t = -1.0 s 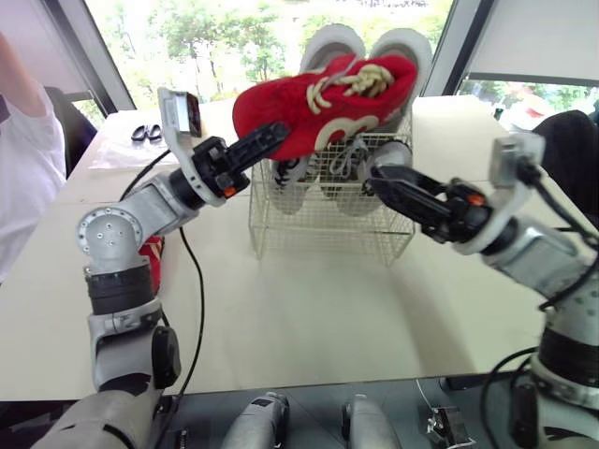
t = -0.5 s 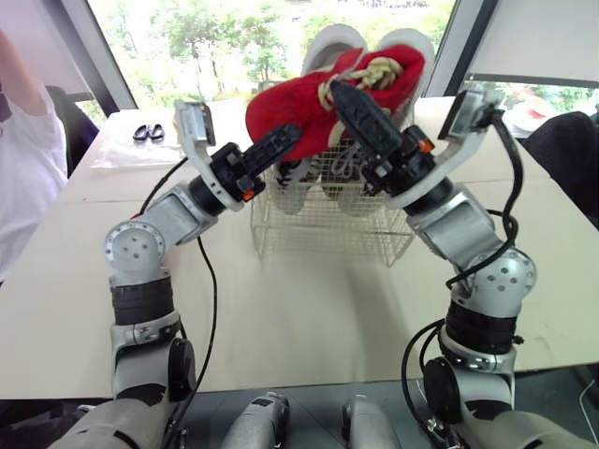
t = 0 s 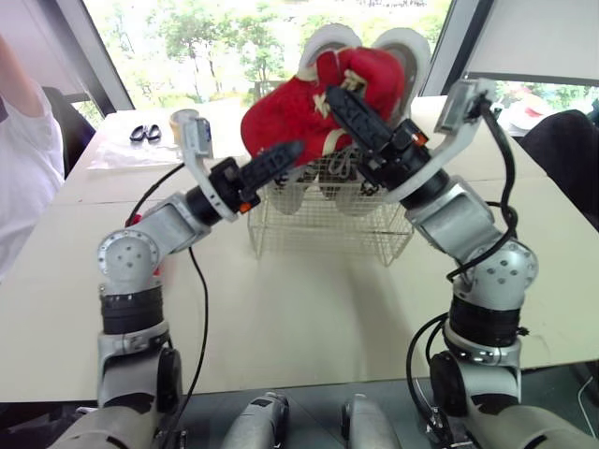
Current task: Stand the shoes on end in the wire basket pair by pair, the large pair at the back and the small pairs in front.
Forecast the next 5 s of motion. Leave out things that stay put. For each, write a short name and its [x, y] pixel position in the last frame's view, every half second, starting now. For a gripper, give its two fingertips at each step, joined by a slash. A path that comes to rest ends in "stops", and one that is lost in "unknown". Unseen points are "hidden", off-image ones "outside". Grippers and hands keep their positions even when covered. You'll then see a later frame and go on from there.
small red shoe: [321, 106] [377, 175] [373, 214] [377, 209] [377, 209] [377, 209] [377, 209] [380, 209] [385, 209] stops
small red shoe: [137, 261] [137, 261] [137, 261] [137, 261] [137, 261] [137, 261] [139, 257] [175, 224] [232, 175] [281, 143] [294, 174]
left gripper: [293, 143]/[304, 146] [241, 186]/[254, 201] [243, 188]/[258, 205] [246, 197]/[260, 218] [185, 186]/[215, 206] [134, 224]/[155, 231] [134, 245]/[141, 248] [168, 219]/[175, 222] [217, 176]/[225, 179] [259, 149]/[269, 152] [269, 181]/[283, 184]
right gripper: [335, 92]/[328, 89] [372, 172]/[369, 179] [370, 199]/[366, 219] [404, 190]/[390, 239] [451, 103]/[437, 168] [370, 155]/[384, 223] [374, 149]/[385, 219] [381, 143]/[388, 211] [380, 145]/[383, 211] [379, 145]/[380, 210] [381, 139]/[380, 206]

